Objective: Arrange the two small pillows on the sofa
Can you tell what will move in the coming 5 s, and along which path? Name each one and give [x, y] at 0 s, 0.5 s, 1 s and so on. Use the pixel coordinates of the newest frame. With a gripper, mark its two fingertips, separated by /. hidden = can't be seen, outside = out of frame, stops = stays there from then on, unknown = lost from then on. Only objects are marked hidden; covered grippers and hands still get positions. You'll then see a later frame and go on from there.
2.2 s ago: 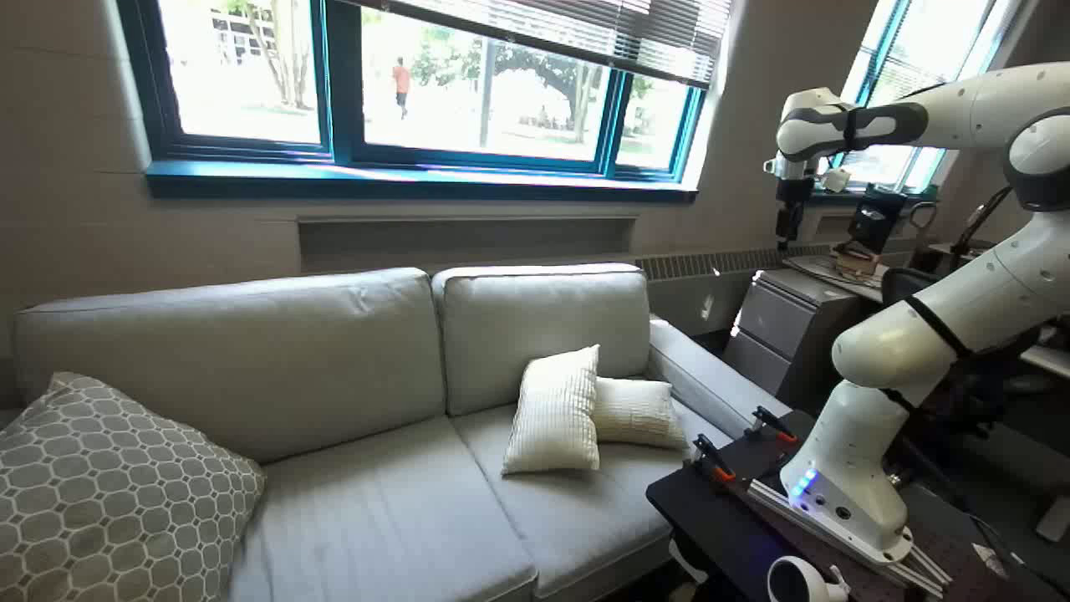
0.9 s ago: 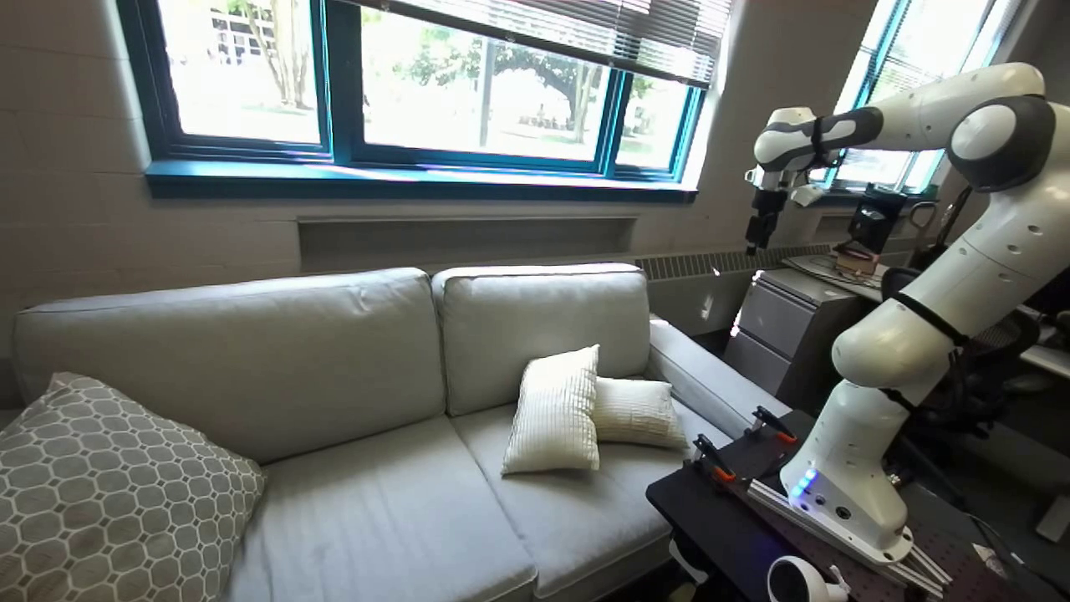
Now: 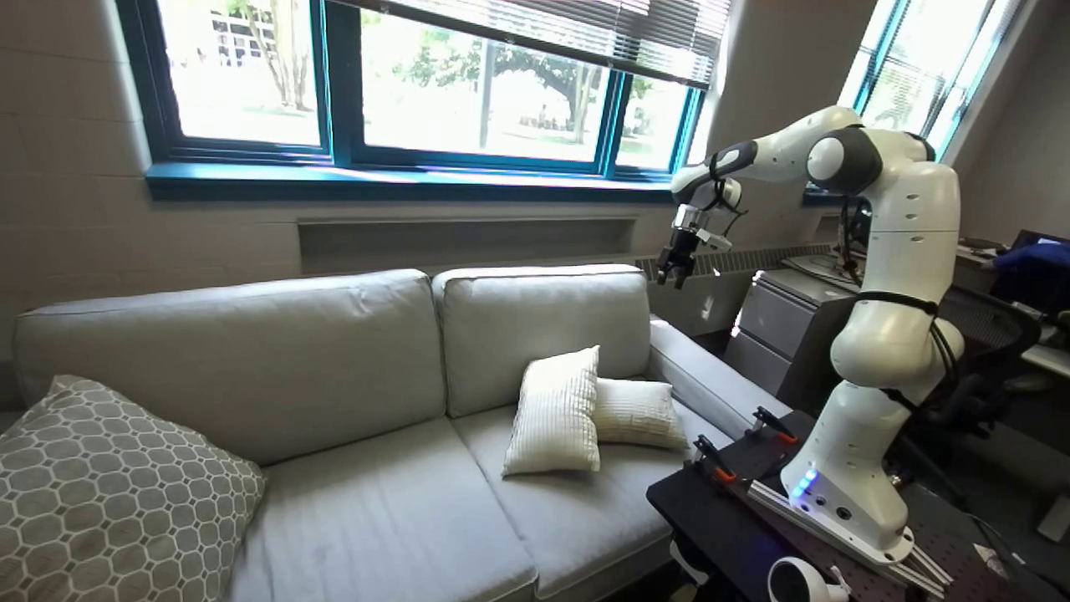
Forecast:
gripper: [678, 287]/[663, 283] [679, 286]/[664, 287] [653, 311]/[642, 314] [642, 343]/[632, 343] [640, 351]/[630, 350] [636, 350]/[624, 350] [639, 380]/[623, 379] [640, 389]/[623, 387] [639, 381]/[623, 383] [633, 375]/[619, 383] [637, 388]/[626, 395]

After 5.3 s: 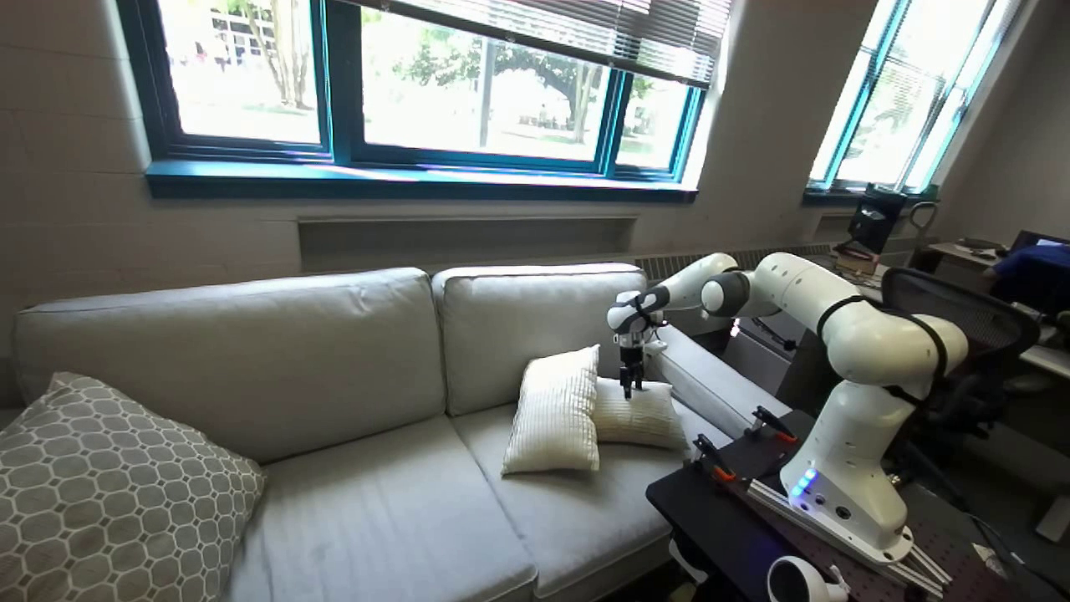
gripper: [639, 390]/[629, 396] [639, 389]/[628, 395] [641, 384]/[629, 391] [640, 373]/[629, 383] [630, 382]/[624, 390] [631, 392]/[628, 400] [631, 398]/[629, 404] [630, 403]/[629, 404] [627, 399]/[627, 399] [626, 383]/[625, 383] [635, 375]/[634, 375]

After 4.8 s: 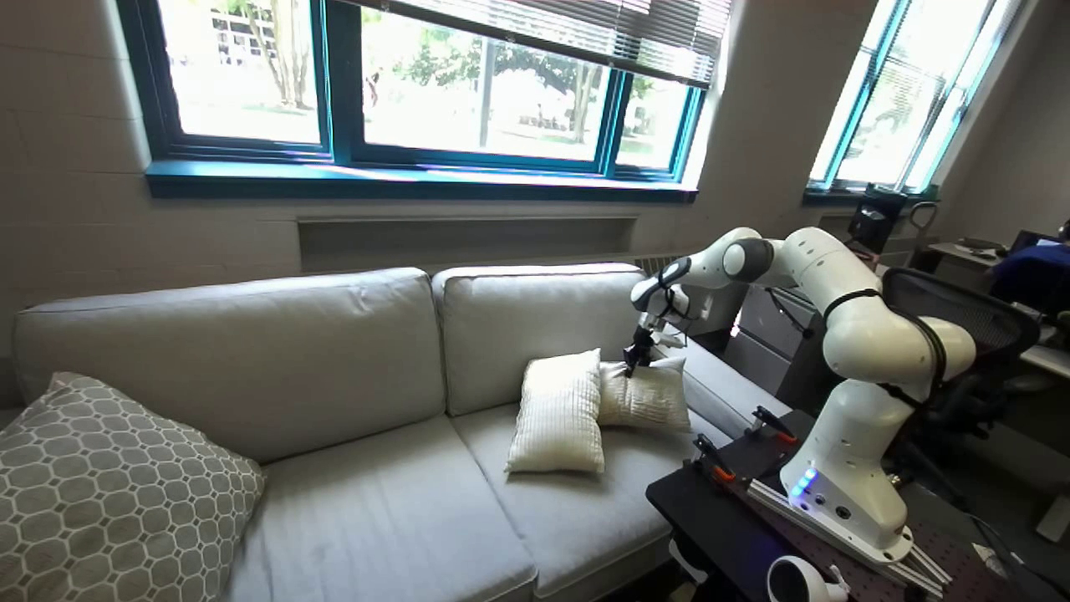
small white ribbed pillow: [637, 395] [653, 398] [673, 397] [688, 387] [697, 377] [691, 365] [679, 368] [677, 377] [675, 381] stops
gripper: [629, 376]/[629, 376] [645, 378]/[645, 378] [669, 376]/[669, 376] [685, 363]/[684, 362] [692, 357]/[691, 357] [686, 342]/[685, 342] [671, 350]/[670, 350] [672, 359]/[672, 359] [671, 361]/[670, 361] [667, 373]/[667, 373] [681, 373]/[676, 372]

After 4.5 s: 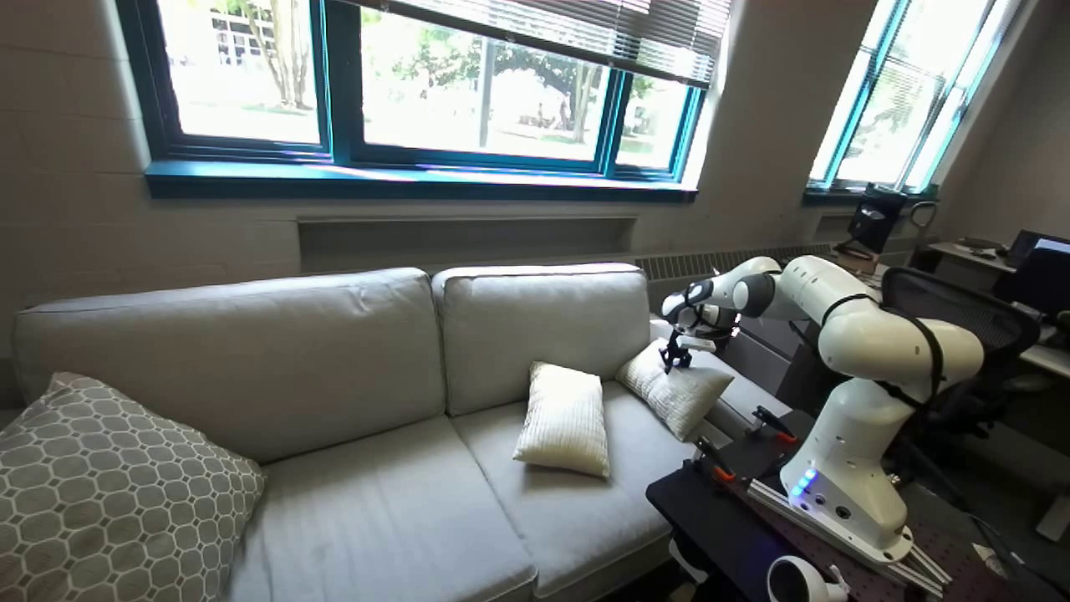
gripper: [668, 373]/[667, 373] [682, 373]/[676, 371] [690, 360]/[672, 355] [692, 343]/[671, 336] [656, 328]/[638, 321] [643, 331]/[627, 325] [645, 333]/[628, 328] [622, 344]/[604, 335] [583, 362]/[564, 351] [572, 377]/[550, 367] [578, 386]/[554, 381]

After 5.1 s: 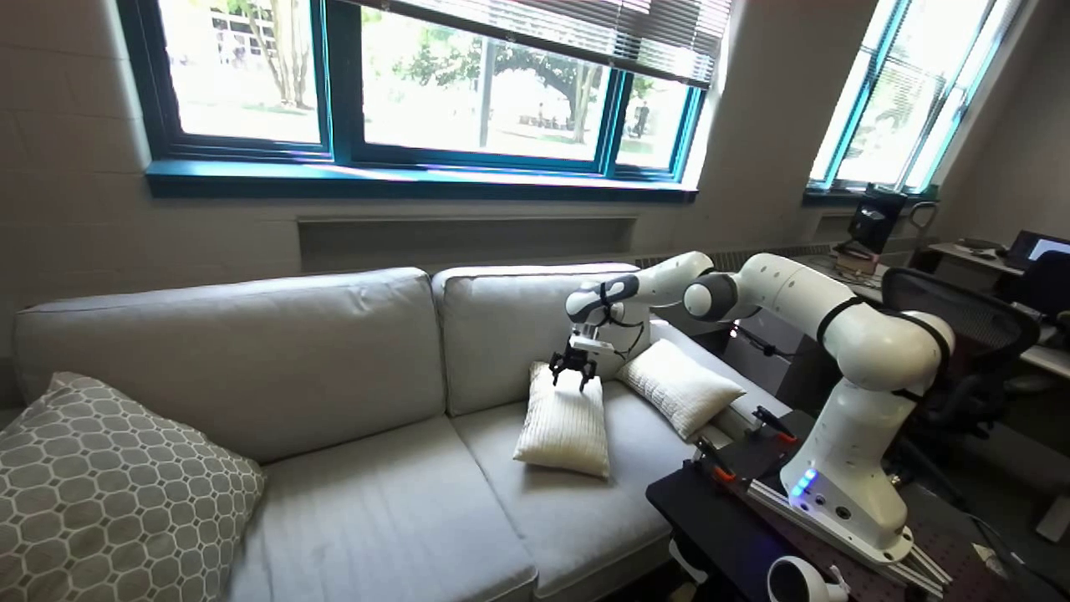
small white ribbed pillow: [563, 421] [563, 421] [563, 421] [562, 423] [565, 423] [565, 421] [566, 416] [568, 406] [569, 397] [570, 364] [595, 313]
gripper: [580, 388]/[556, 384] [582, 386]/[558, 382] [585, 390]/[561, 384] [577, 408]/[551, 403] [579, 411]/[560, 408] [575, 410]/[571, 409] [569, 400]/[567, 399] [565, 380]/[563, 379] [574, 377]/[572, 375] [575, 345]/[574, 344] [597, 299]/[597, 297]

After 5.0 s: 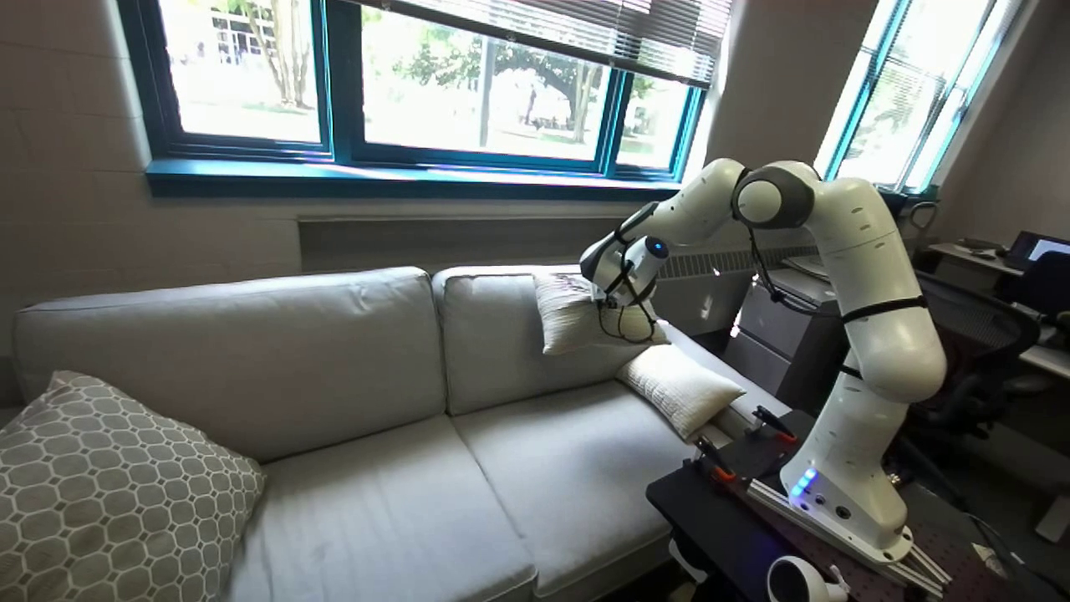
small white ribbed pillow: [595, 313] [663, 329] [731, 371] [718, 373] [703, 365] [672, 340] [661, 340] [661, 360] [659, 379] [663, 379] [660, 390]
gripper: [597, 299]/[597, 297] [662, 303]/[662, 302] [724, 342]/[724, 340] [716, 345]/[717, 343] [705, 342]/[707, 341] [671, 312]/[672, 311] [656, 309]/[657, 308] [655, 338]/[656, 337] [651, 358]/[652, 357] [661, 346]/[662, 345] [659, 352]/[660, 351]

